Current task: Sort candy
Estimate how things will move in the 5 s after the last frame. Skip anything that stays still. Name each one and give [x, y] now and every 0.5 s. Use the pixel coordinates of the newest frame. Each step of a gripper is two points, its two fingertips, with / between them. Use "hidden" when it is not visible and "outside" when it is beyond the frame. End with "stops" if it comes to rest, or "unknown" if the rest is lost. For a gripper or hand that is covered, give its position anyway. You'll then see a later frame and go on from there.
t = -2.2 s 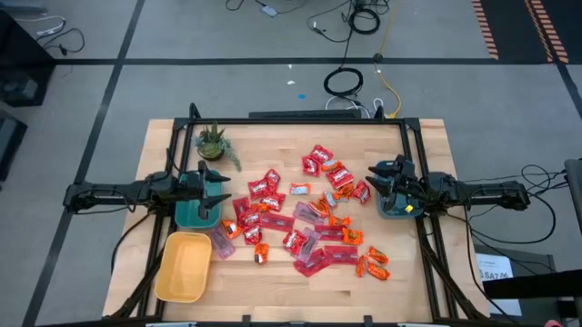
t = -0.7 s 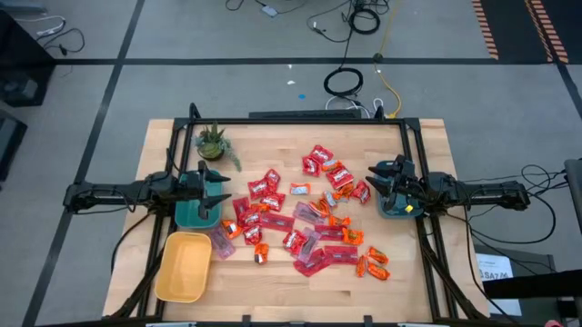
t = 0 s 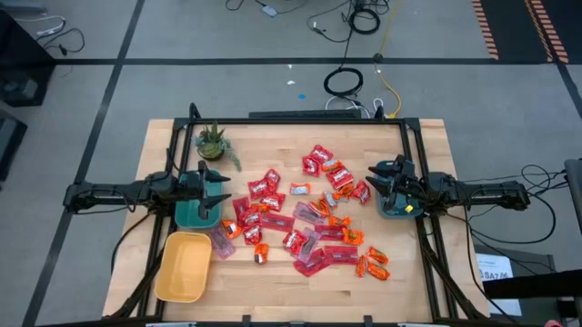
robot's left gripper: [232, 181]/[232, 196] [231, 180]/[232, 195] [231, 178]/[231, 193] [226, 168]/[228, 181] [226, 158]/[232, 169] [213, 155]/[221, 158] [211, 158]/[217, 160] [207, 167]/[215, 173] [206, 171]/[214, 181] [203, 169]/[210, 179] [206, 176]/[206, 177]

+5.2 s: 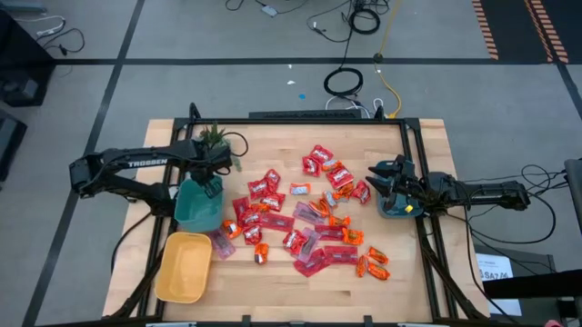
teal plastic bin: [199, 204] [199, 204] [200, 204] [200, 203] [200, 203] [200, 203] [212, 193] [230, 165] [252, 138] [259, 152] [264, 169]
red candy packet: [258, 189] [258, 189] [258, 189] [258, 189] [258, 189] [258, 189] [258, 189] [258, 189] [258, 189] [259, 191] [258, 209]
red candy packet: [271, 180] [271, 180] [271, 180] [271, 180] [271, 180] [271, 180] [271, 180] [271, 180] [272, 181] [278, 187] [285, 204]
red candy packet: [273, 201] [273, 201] [273, 201] [273, 201] [273, 201] [273, 201] [273, 201] [273, 201] [273, 201] [274, 204] [276, 219]
red candy packet: [250, 219] [250, 219] [250, 219] [250, 219] [250, 219] [250, 219] [251, 221] [251, 221] [251, 221] [252, 222] [244, 234]
long pink candy packet: [276, 222] [276, 222] [276, 222] [276, 222] [276, 222] [276, 222] [277, 222] [277, 222] [278, 222] [278, 222] [280, 236]
orange wrapped candy: [259, 208] [259, 208] [259, 208] [259, 208] [259, 208] [259, 208] [259, 208] [259, 208] [259, 208] [258, 209] [256, 224]
robot's left gripper: [204, 178]/[204, 179] [206, 185]/[207, 187] [209, 185]/[214, 192] [212, 168]/[216, 177] [207, 172]/[211, 181] [200, 172]/[203, 177] [193, 172]/[193, 172] [212, 137]/[213, 137] [246, 106]/[247, 107] [258, 126]/[258, 126] [261, 165]/[261, 165]

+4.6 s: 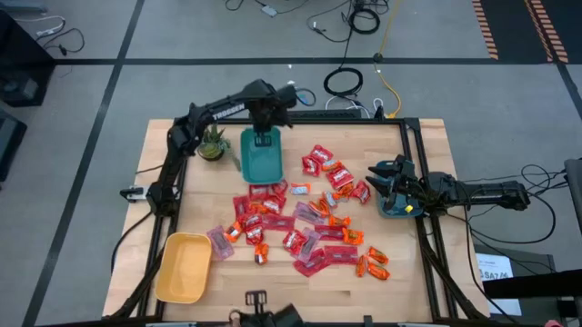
teal plastic bin: [261, 155] [265, 173] [266, 182] [263, 178] [260, 175] stops
red candy packet: [259, 192] [258, 213] [258, 226] stops
red candy packet: [279, 188] [286, 208] [290, 221] stops
red candy packet: [274, 204] [276, 223] [278, 234] stops
red candy packet: [252, 222] [242, 238] [236, 247] stops
red candy packet: [255, 235] [251, 246] [249, 253] stops
long pink candy packet: [278, 223] [280, 240] [281, 250] stops
orange wrapped candy: [258, 209] [255, 228] [253, 240] stops
robot's left gripper: [261, 131]/[261, 131] [263, 168]/[263, 169] [260, 148]/[260, 149] [258, 144]/[258, 146] [257, 139]/[257, 142] [255, 127]/[257, 130] [256, 154]/[257, 157] [243, 173]/[245, 176] [218, 178]/[222, 180] [206, 195]/[209, 197] [193, 216]/[198, 217]

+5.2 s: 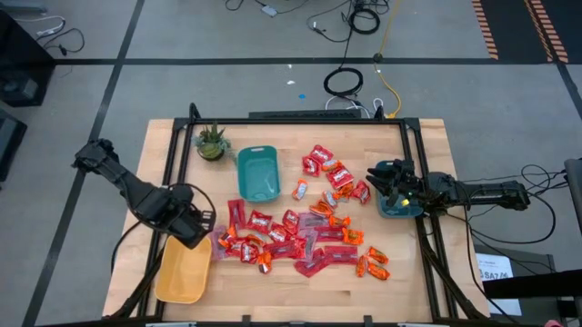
teal plastic bin: [258, 174] [258, 174] [258, 174] [258, 174] [258, 174] [258, 174] [258, 174] [258, 174] [260, 174] [274, 174] [290, 174]
yellow plastic bin: [184, 268] [184, 268] [184, 268] [184, 270] [191, 264] [199, 241] [214, 198] [209, 176] [218, 173] [232, 174] [246, 175]
orange and white wrapped candy: [300, 190] [300, 190] [300, 190] [300, 190] [300, 190] [300, 190] [300, 190] [300, 190] [300, 190] [307, 191] [316, 191]
robot's left gripper: [186, 222]/[195, 223] [169, 239]/[183, 241] [161, 238]/[174, 241] [165, 251]/[170, 252] [174, 253]/[175, 253] [178, 224]/[179, 224] [193, 184]/[194, 184] [186, 162]/[186, 162] [200, 159]/[201, 159] [226, 157]/[226, 157] [230, 165]/[230, 165]

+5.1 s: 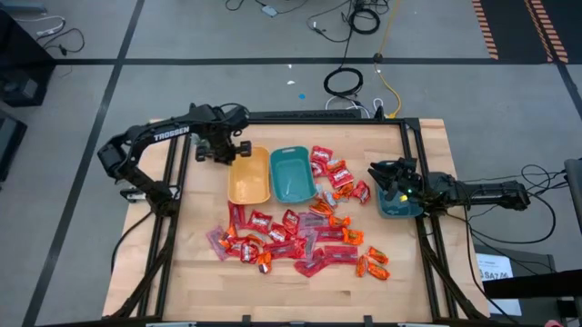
blue plastic bin: [398, 189] [398, 189] [398, 189] [398, 189] [398, 189] [398, 189] [398, 189] [398, 189] [398, 189] [398, 189] [400, 173]
robot's left gripper: [230, 165]/[230, 165] [228, 163]/[229, 163] [231, 160]/[233, 160] [229, 158]/[236, 158] [223, 148]/[229, 148] [220, 150]/[227, 152] [223, 152]/[229, 155] stops
robot's right gripper: [368, 169]/[370, 164] [368, 169]/[370, 164] [368, 169]/[370, 164] [368, 169]/[370, 164] [369, 168]/[371, 163] [376, 159]/[376, 159] [373, 162]/[373, 162] [394, 164]/[396, 155] [393, 167]/[393, 154] [389, 168]/[389, 158] [400, 151]/[400, 151]

